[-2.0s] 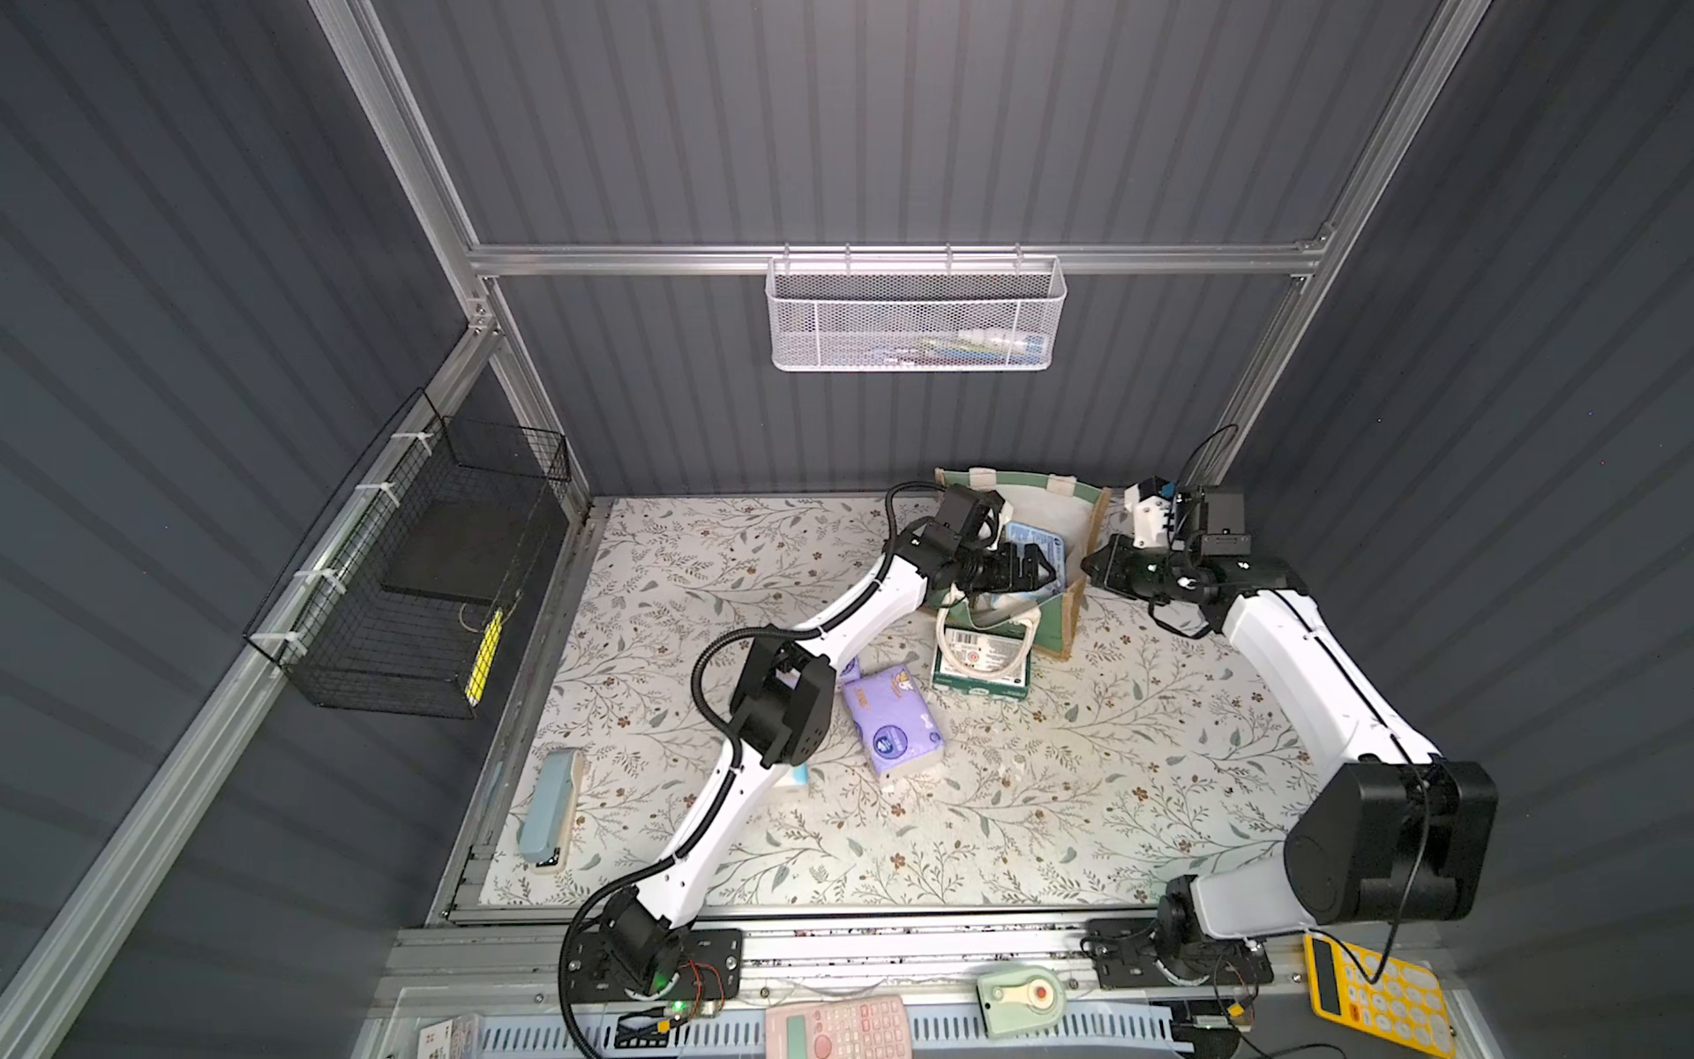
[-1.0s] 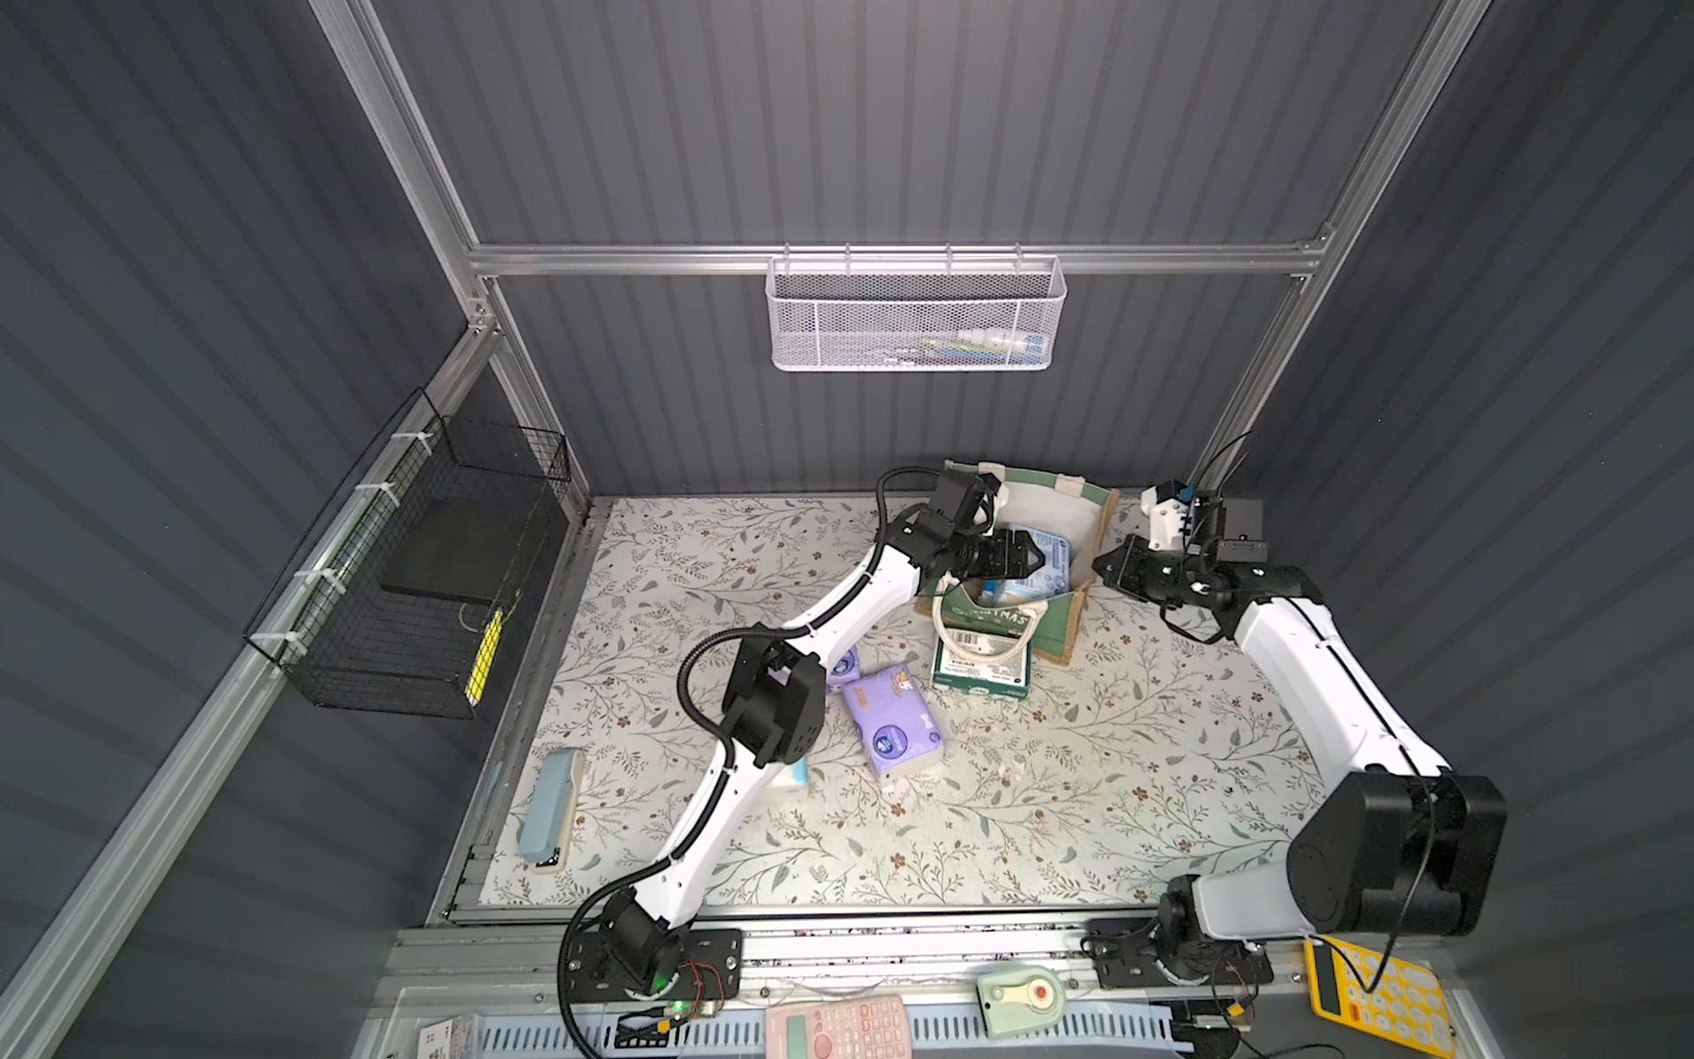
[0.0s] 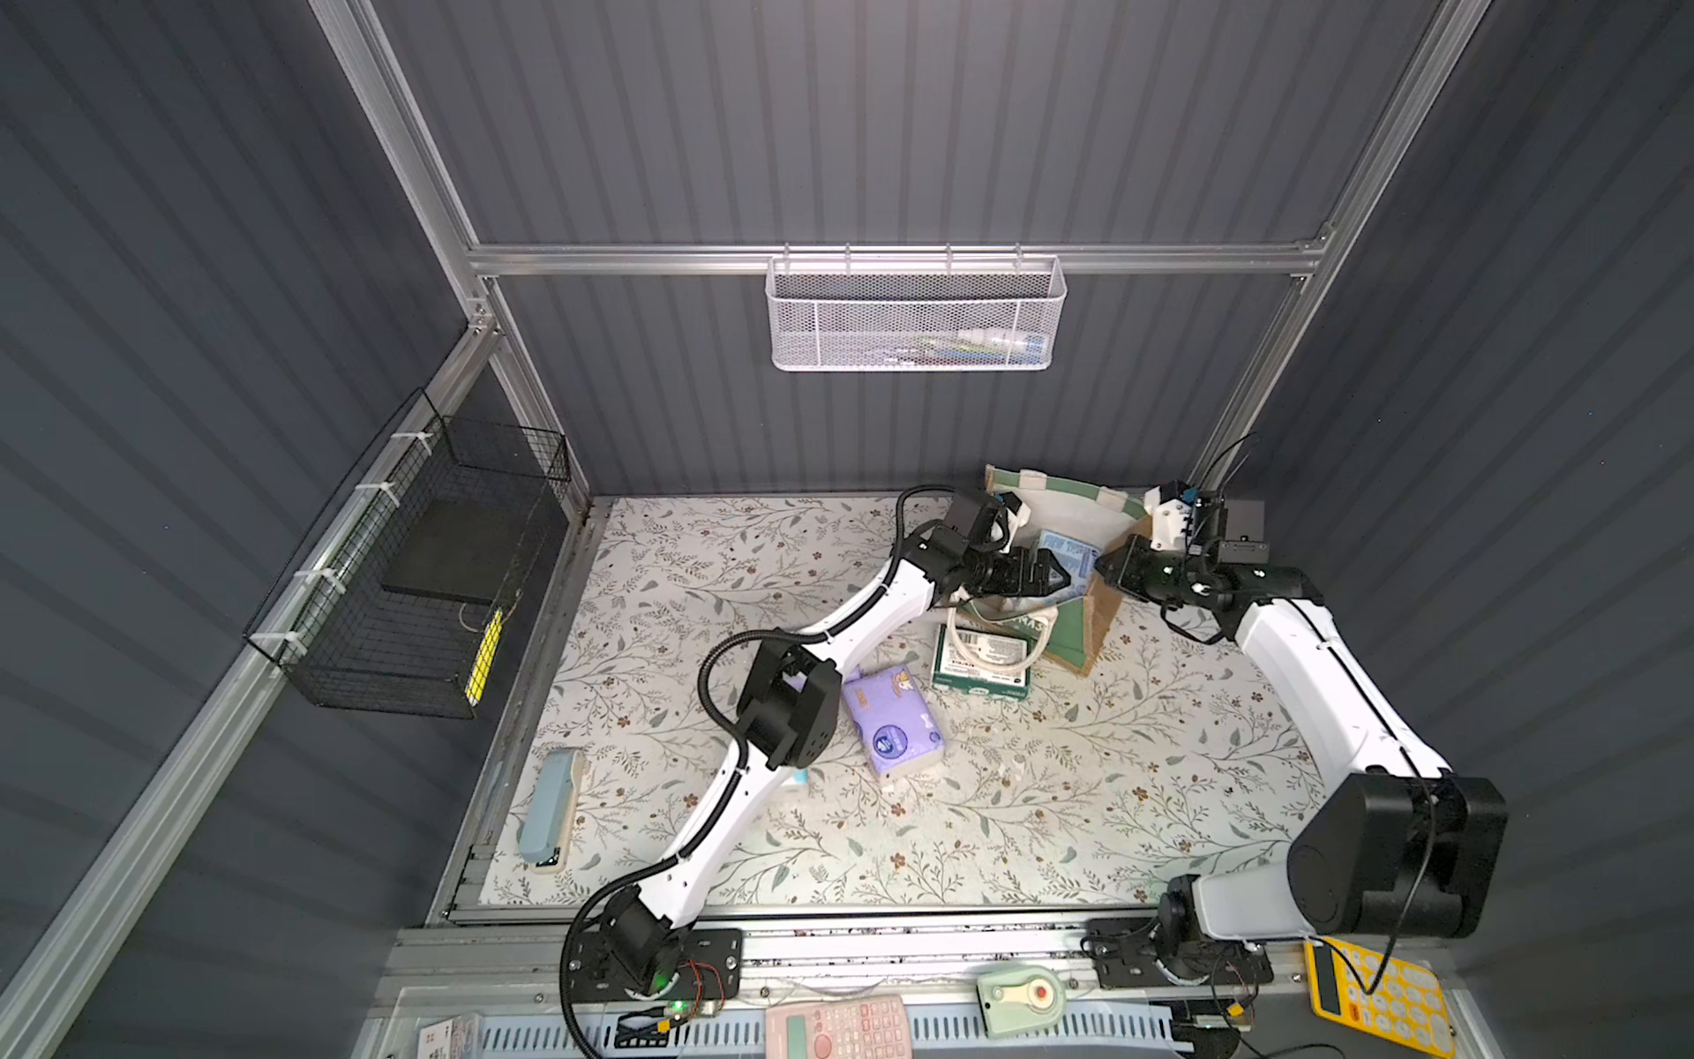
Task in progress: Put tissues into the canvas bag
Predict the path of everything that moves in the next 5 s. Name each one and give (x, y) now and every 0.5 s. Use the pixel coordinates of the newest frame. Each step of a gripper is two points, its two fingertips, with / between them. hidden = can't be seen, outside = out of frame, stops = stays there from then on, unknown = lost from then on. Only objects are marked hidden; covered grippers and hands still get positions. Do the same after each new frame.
green and white tissue pack: (982, 667) (982, 668) (979, 670) (979, 670) (979, 670) (979, 670) (979, 670) (980, 669) (982, 668) (994, 672) (1014, 683)
robot's left gripper: (1022, 582)/(1069, 580) (979, 545)/(1035, 550) (968, 540)/(1027, 545) (970, 485)/(1036, 495) (914, 508)/(984, 520) (848, 596)/(918, 595) (839, 698)/(903, 685) (844, 740)/(898, 727) (873, 737)/(916, 730) (890, 730)/(926, 726) (882, 741)/(922, 739)
robot's right gripper: (1098, 560)/(1098, 560) (1122, 564)/(1122, 564) (1127, 563)/(1127, 563) (1124, 545)/(1148, 555) (1125, 557)/(1164, 571) (1042, 633)/(1075, 636) (956, 690)/(986, 689) (930, 714)/(958, 716) (921, 719)/(945, 724) (929, 732)/(944, 735) (931, 748)/(955, 753)

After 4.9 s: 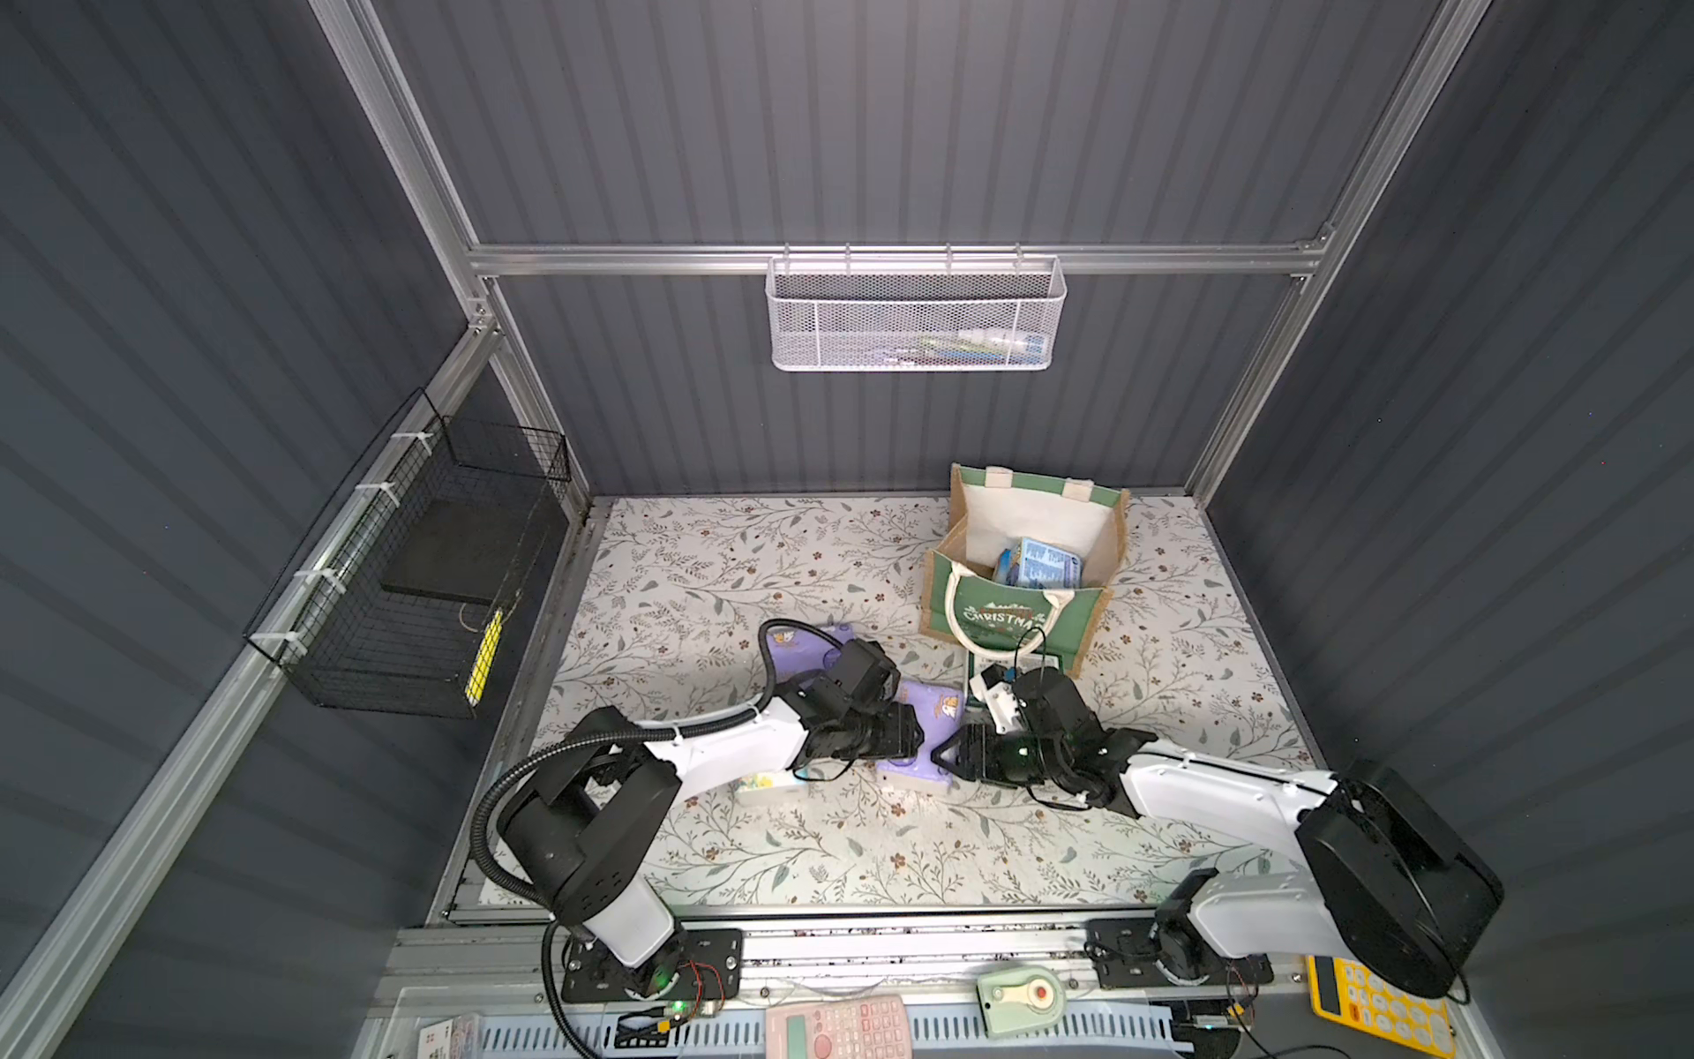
purple tissue pack: (921, 731) (919, 733) (918, 733) (917, 733) (916, 732) (916, 731) (916, 731) (916, 731) (905, 724) (899, 701) (897, 686)
robot's left gripper: (882, 741)/(922, 739) (874, 733)/(913, 733) (875, 730)/(914, 731) (865, 730)/(901, 729) (866, 732)/(901, 730) (867, 733)/(900, 730) (864, 733)/(895, 729) (864, 734)/(895, 729) (856, 734)/(894, 726) (842, 710)/(896, 699) (817, 654)/(878, 647)
robot's right gripper: (931, 751)/(953, 755) (936, 735)/(966, 745) (939, 725)/(968, 740) (933, 721)/(959, 737) (925, 718)/(949, 735) (924, 719)/(946, 737) (925, 720)/(950, 739) (917, 717)/(938, 735) (916, 714)/(928, 724) (912, 697)/(921, 704) (912, 681)/(921, 687)

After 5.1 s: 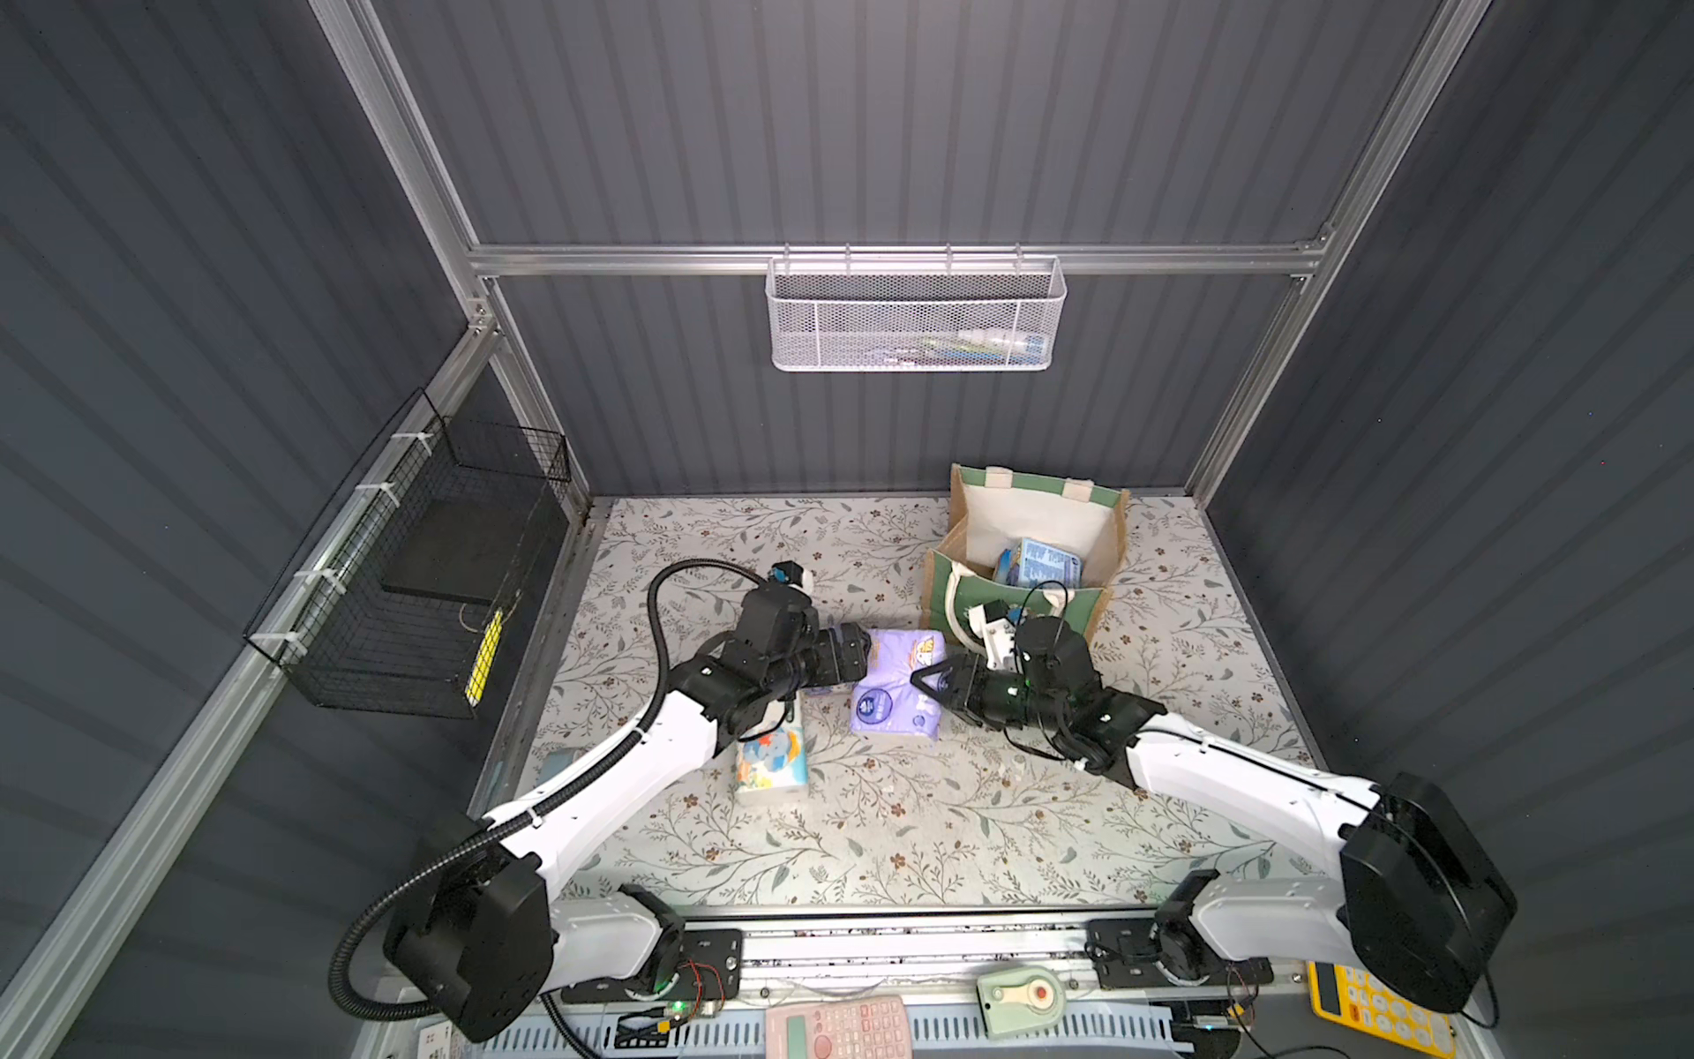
purple tissue pack: (897, 683) (913, 627) (971, 556) (1024, 511) (1035, 516) (1027, 527) (1011, 535) (998, 543) (991, 549) stops
robot's left gripper: (805, 648)/(866, 640) (765, 644)/(827, 631) (762, 658)/(823, 643) (761, 668)/(822, 652) (758, 678)/(819, 662) (755, 683)/(816, 667) (756, 683)/(816, 666) (756, 684)/(816, 666) (752, 686)/(811, 667) (737, 683)/(797, 662) (717, 693)/(775, 665)
robot's right gripper: (913, 675)/(922, 681) (931, 620)/(938, 626) (993, 551)/(999, 559) (1043, 507)/(1051, 515) (1051, 506)/(1061, 515) (1040, 515)/(1051, 524) (1023, 525)/(1034, 535) (1005, 534)/(1016, 543) (992, 548)/(1002, 557) stops

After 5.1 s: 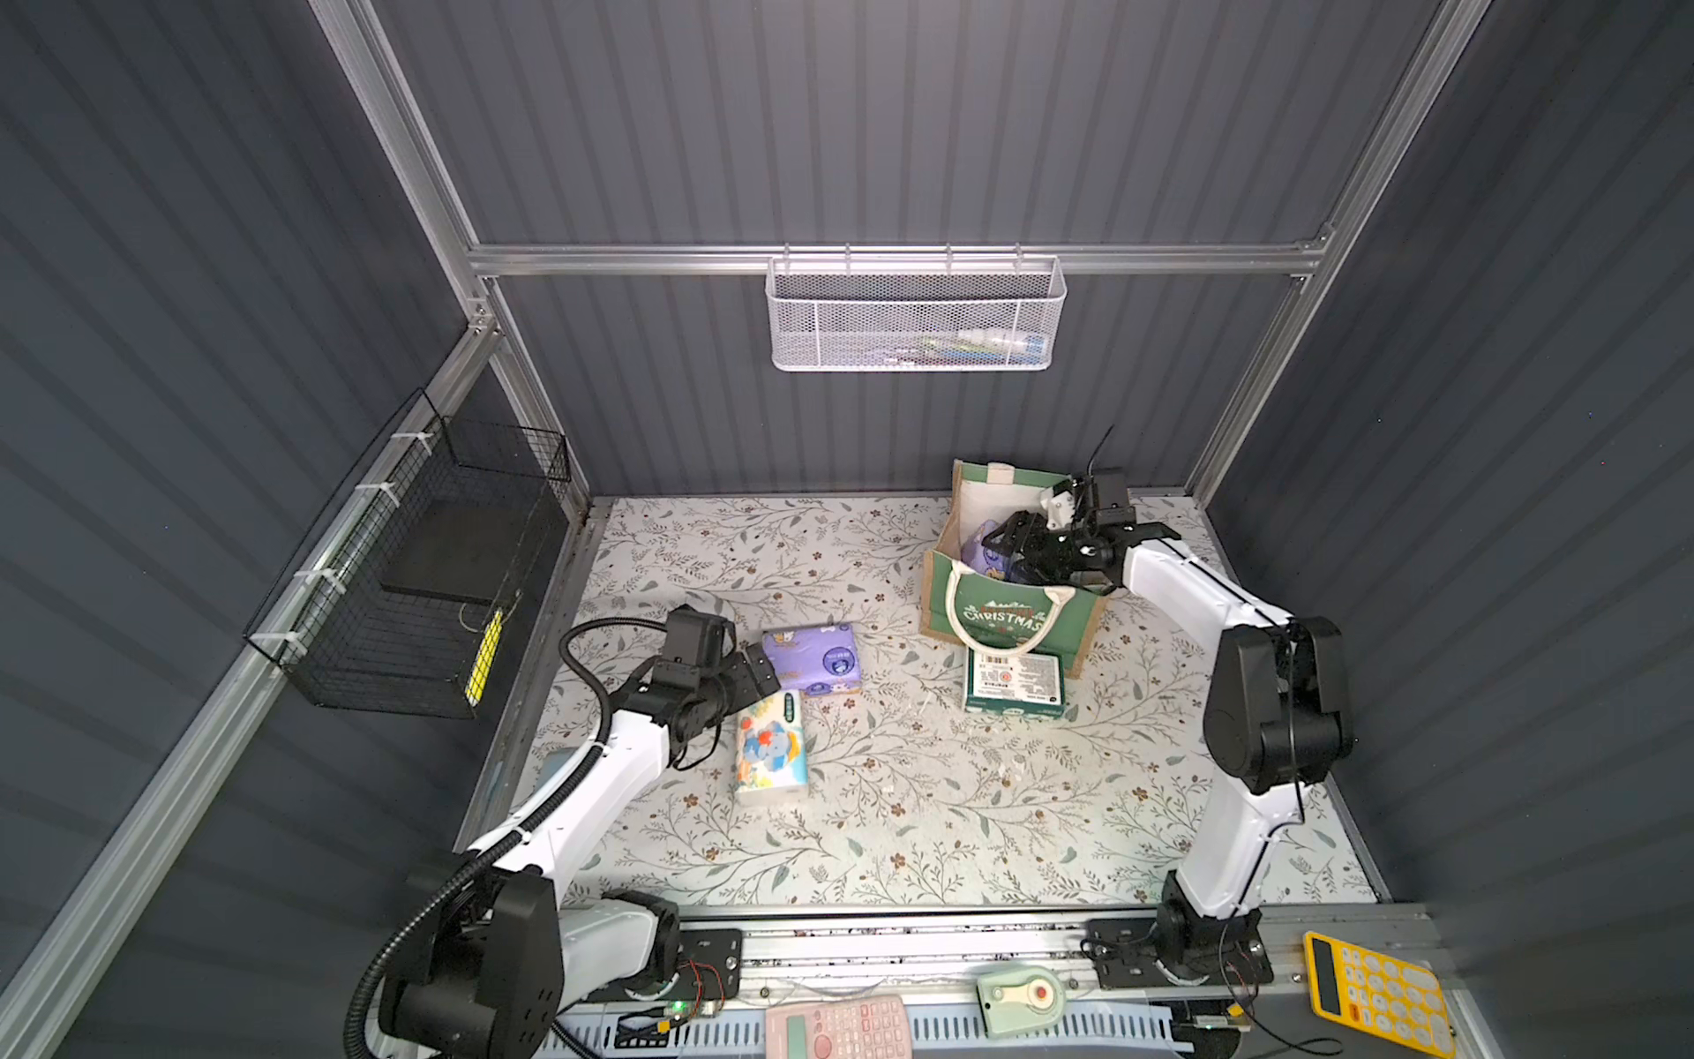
multicolored tissue pack: (773, 744) (773, 744) (781, 744) (843, 751) (854, 752) (867, 750) (882, 747) (897, 744) stops
robot's left gripper: (713, 698)/(770, 669) (707, 717)/(764, 685) (746, 734)/(804, 708) (815, 749)/(869, 723) (813, 738)/(870, 720) (804, 755)/(854, 740) (846, 759)/(884, 743) (850, 753)/(888, 732) (843, 763)/(882, 742) (858, 772)/(896, 751) (867, 770)/(900, 748)
robot's right gripper: (984, 538)/(1010, 560) (992, 505)/(1029, 533) (1014, 495)/(1053, 519) (1049, 543)/(1089, 562) (970, 681)/(1006, 691) (887, 735)/(915, 739) (881, 727)/(899, 732) (905, 721)/(925, 726) (908, 737)/(929, 740) stops

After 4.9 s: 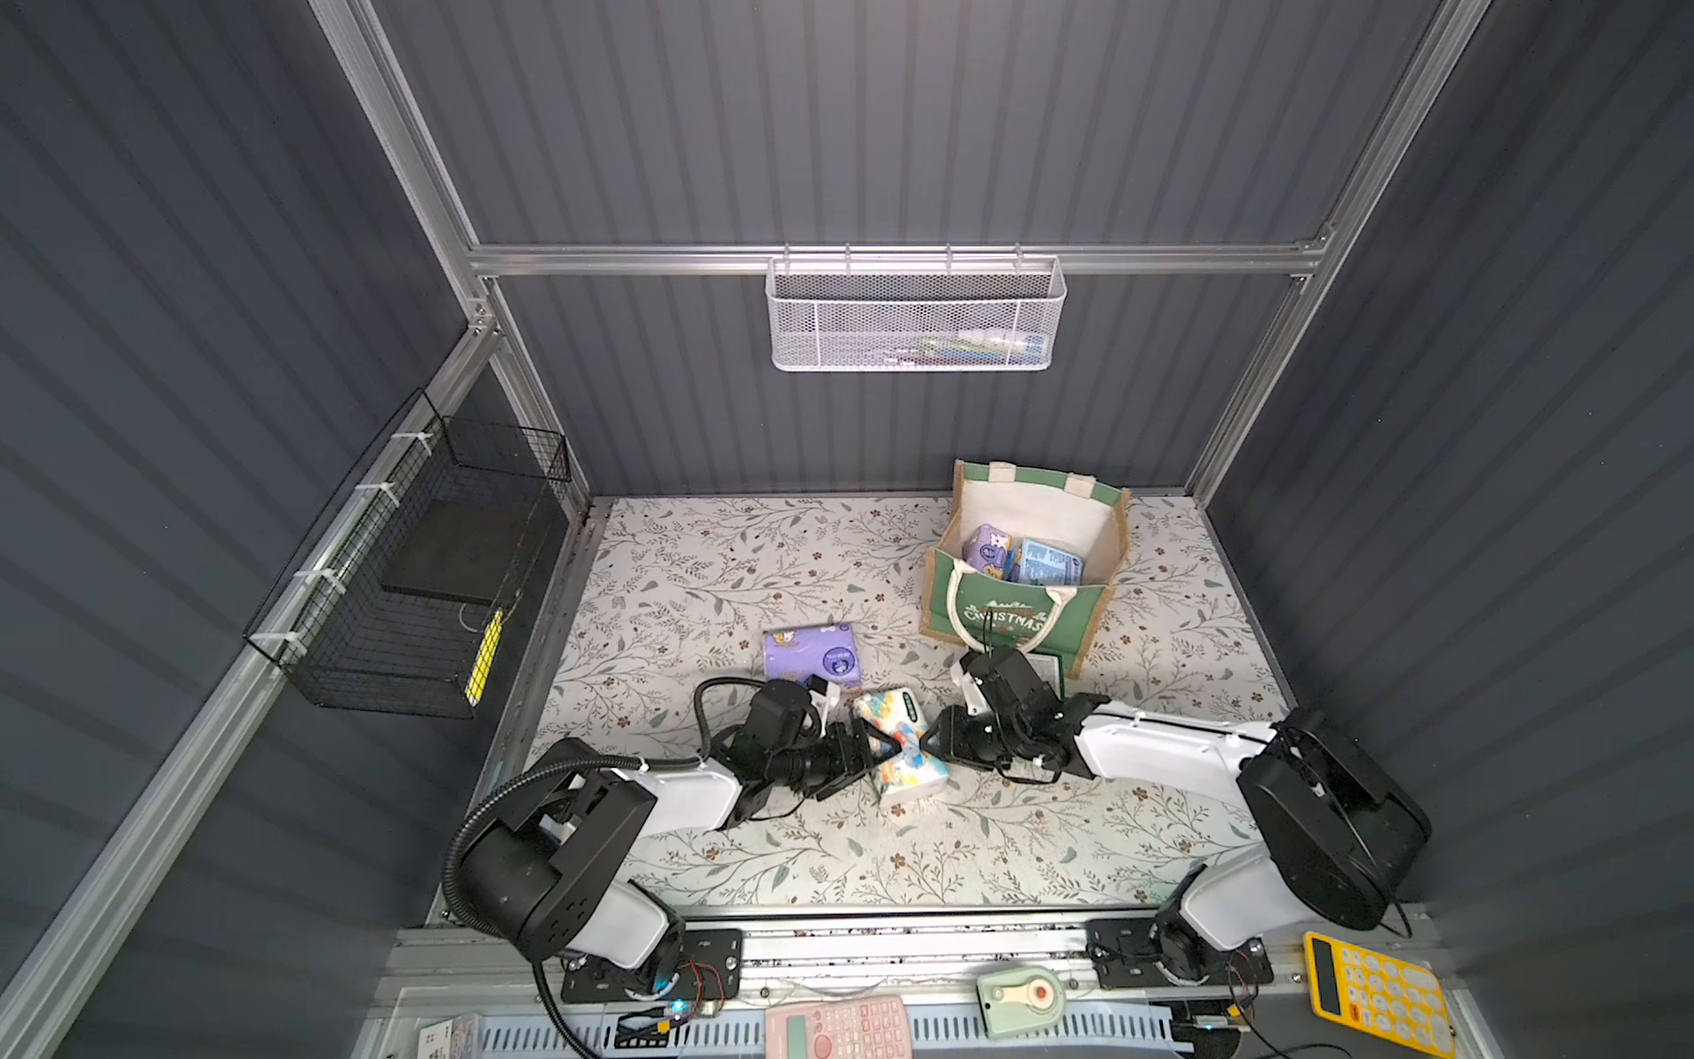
multicolored tissue pack: (900, 741) (902, 741) (904, 739) (909, 723) (920, 669) (948, 582) (1001, 501) (1047, 511) (1051, 545) stops
robot's left gripper: (866, 771)/(900, 749) (874, 764)/(902, 741) (884, 753)/(902, 735) (889, 738)/(902, 726) (900, 672)/(916, 666) (928, 584)/(943, 579) (983, 500)/(998, 496) (1028, 515)/(1043, 509) (1035, 555)/(1051, 548) (1035, 560)/(1057, 549) (1018, 561)/(1056, 545)
robot's right gripper: (919, 738)/(936, 742) (920, 737)/(936, 741) (923, 736)/(944, 741) (925, 709)/(949, 712) (950, 663)/(989, 660) (1008, 619)/(1057, 614) (1089, 586)/(1145, 592) (1142, 582)/(1194, 604) (1144, 593)/(1192, 618) (1133, 607)/(1177, 634) (1121, 640)/(1159, 670)

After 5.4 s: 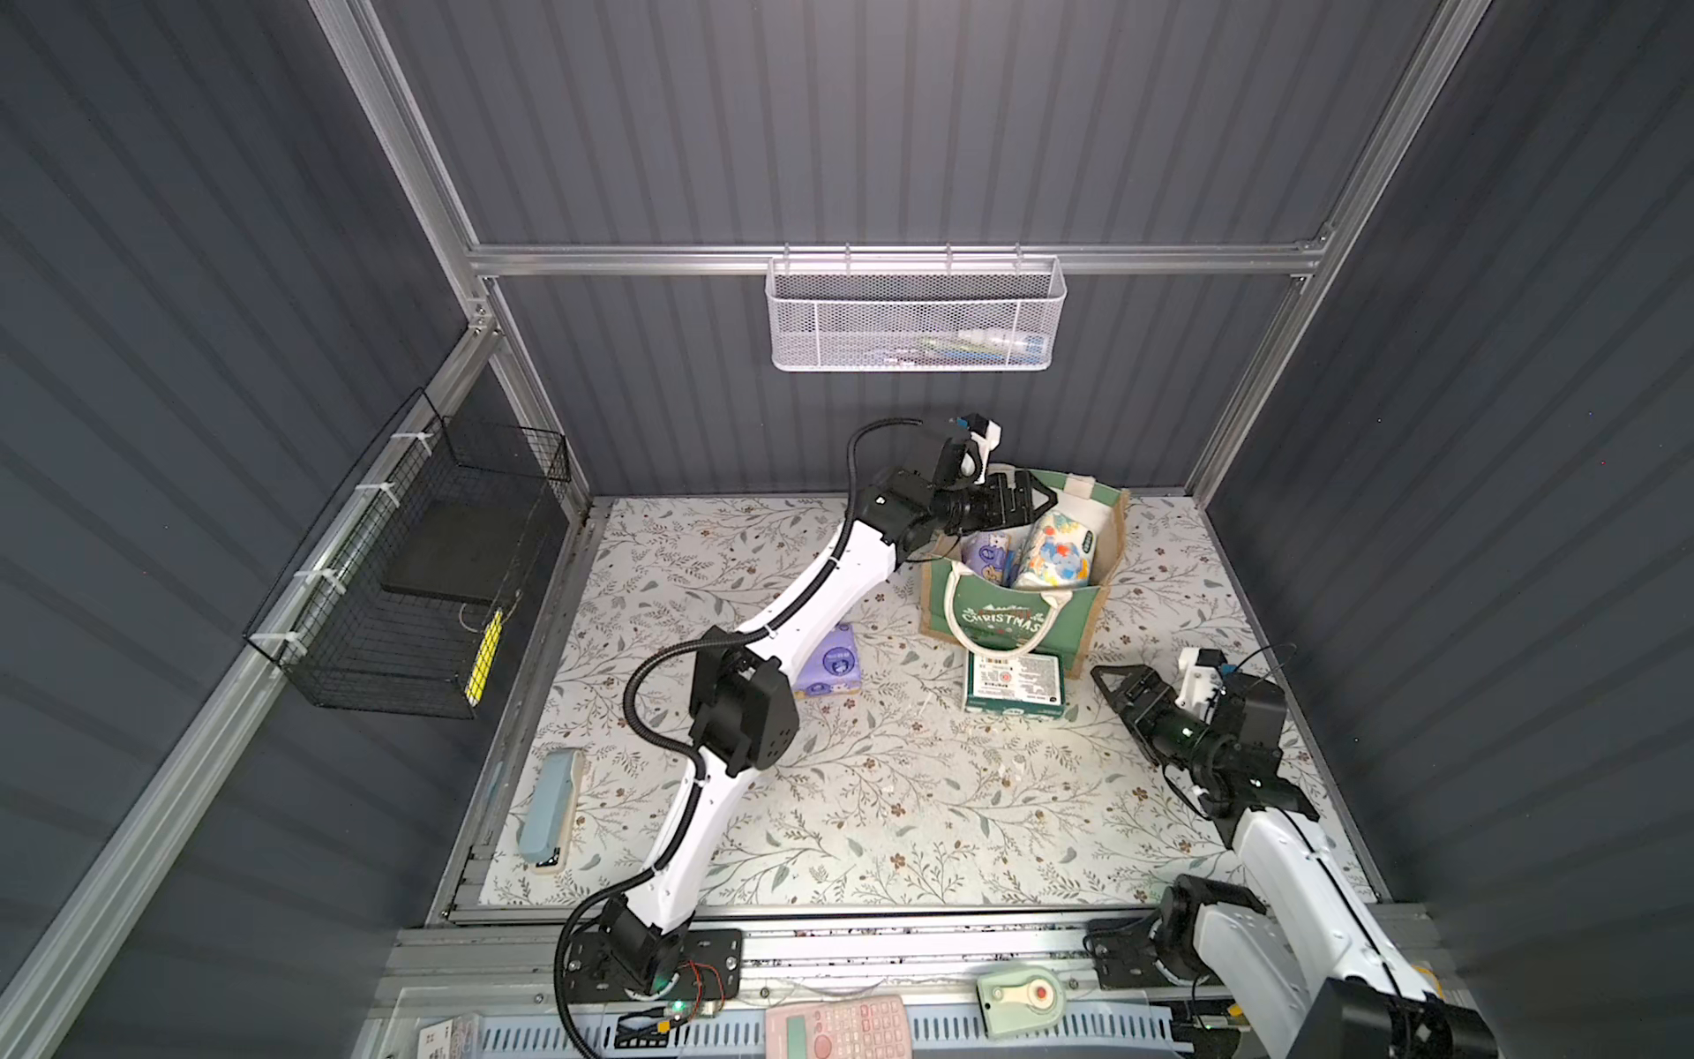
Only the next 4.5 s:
green and white tissue pack: (1014, 683) (1013, 683) (1002, 681) (982, 686) (986, 688) (983, 686) (984, 686) (969, 688) stops
robot's left gripper: (1007, 510)/(1057, 499) (987, 514)/(1051, 519) (910, 579)/(978, 584) (879, 652)/(942, 647) (908, 692)/(963, 678) (915, 709)/(968, 693) (922, 706)/(974, 689) (915, 696)/(965, 677) (925, 681)/(971, 667) (919, 692)/(960, 681)
robot's right gripper: (1097, 669)/(1122, 702) (1070, 666)/(1085, 697) (1038, 669)/(1051, 695) (994, 698)/(1011, 719) (1032, 682)/(1058, 705) (1022, 671)/(1049, 690) (1013, 671)/(1039, 687) (982, 701)/(1008, 711) (977, 728)/(1005, 737) (983, 688)/(1014, 702)

